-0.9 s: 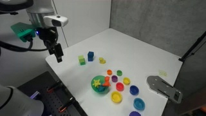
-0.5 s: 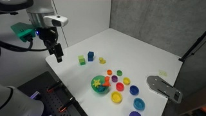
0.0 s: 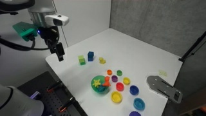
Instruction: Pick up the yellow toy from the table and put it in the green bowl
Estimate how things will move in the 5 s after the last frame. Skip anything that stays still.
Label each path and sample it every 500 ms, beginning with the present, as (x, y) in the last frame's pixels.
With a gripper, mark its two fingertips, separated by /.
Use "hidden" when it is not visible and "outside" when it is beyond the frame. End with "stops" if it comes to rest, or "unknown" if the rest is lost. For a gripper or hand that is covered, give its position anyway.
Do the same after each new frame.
gripper: (61, 62)/(53, 54) (67, 56)/(60, 50) (76, 52)/(69, 46) (84, 51)/(78, 46) (91, 52)/(85, 48) (96, 54)/(90, 50) (97, 56)/(91, 52) (98, 59)/(93, 55) (101, 60)/(96, 56) (102, 60)/(97, 56) (102, 61)/(98, 57)

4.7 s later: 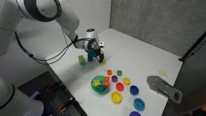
yellow toy duck: (102, 61) (104, 60) (105, 60) (107, 59) (109, 57) (107, 58) (102, 62) (99, 72) (100, 77) (100, 78) (101, 80)
gripper: (102, 60)/(97, 56) (102, 61)/(99, 58) (103, 61)/(101, 59) (106, 58)/(104, 57) (109, 56)/(107, 55) (107, 57)/(105, 55) (102, 61)/(100, 59) (99, 72)/(97, 69) (99, 76)/(97, 73) (101, 76)/(97, 70) (102, 70)/(98, 64)

